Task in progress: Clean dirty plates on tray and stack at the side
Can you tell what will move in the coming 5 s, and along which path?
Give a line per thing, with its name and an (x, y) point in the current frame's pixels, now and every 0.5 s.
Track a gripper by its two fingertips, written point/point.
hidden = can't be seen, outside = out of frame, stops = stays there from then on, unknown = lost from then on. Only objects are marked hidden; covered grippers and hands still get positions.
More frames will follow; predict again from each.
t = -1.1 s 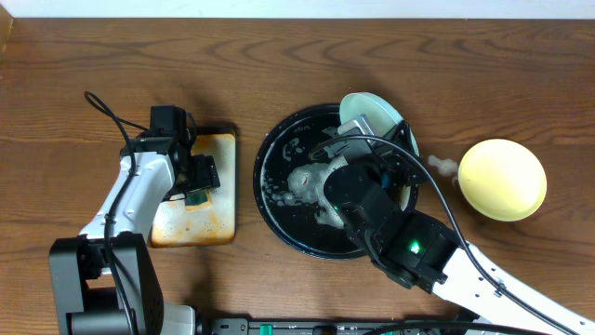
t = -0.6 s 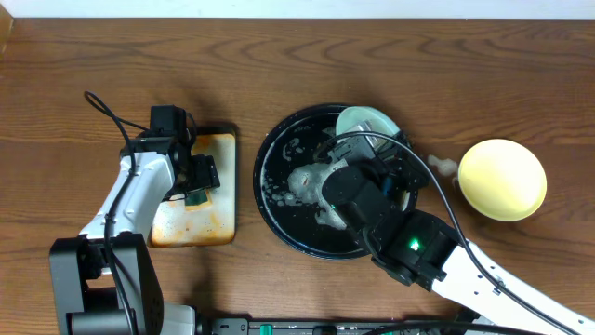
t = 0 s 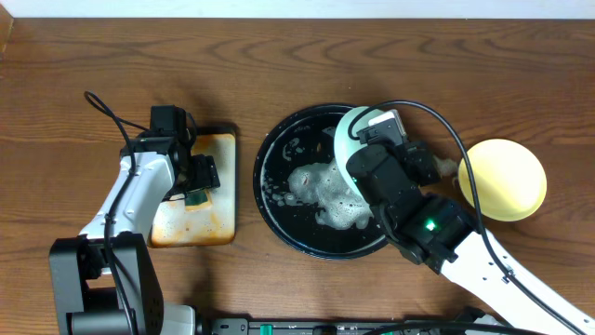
light green plate: (374, 155) (378, 155) (397, 154) (452, 154) (494, 162) (505, 181) stops
robot's right gripper: (406, 138)/(406, 138) (407, 138)/(407, 138) (408, 140)/(408, 140) (479, 152)/(479, 152) (549, 185)/(549, 185) (546, 194)/(557, 207) (485, 148)/(506, 160) (383, 171)/(417, 165) (392, 168)/(433, 144) (423, 184)/(479, 158) (413, 201)/(465, 180)

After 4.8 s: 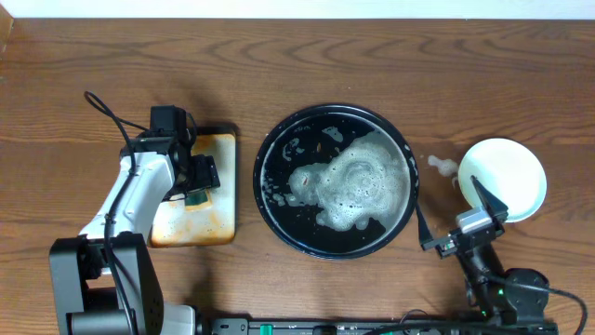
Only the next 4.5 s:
robot's left gripper: (174, 190)/(210, 180) (174, 190)/(210, 181) (174, 190)/(210, 181) (159, 180)/(198, 168) (133, 193)/(179, 183) (149, 195)/(191, 187) (155, 196)/(195, 188) stops

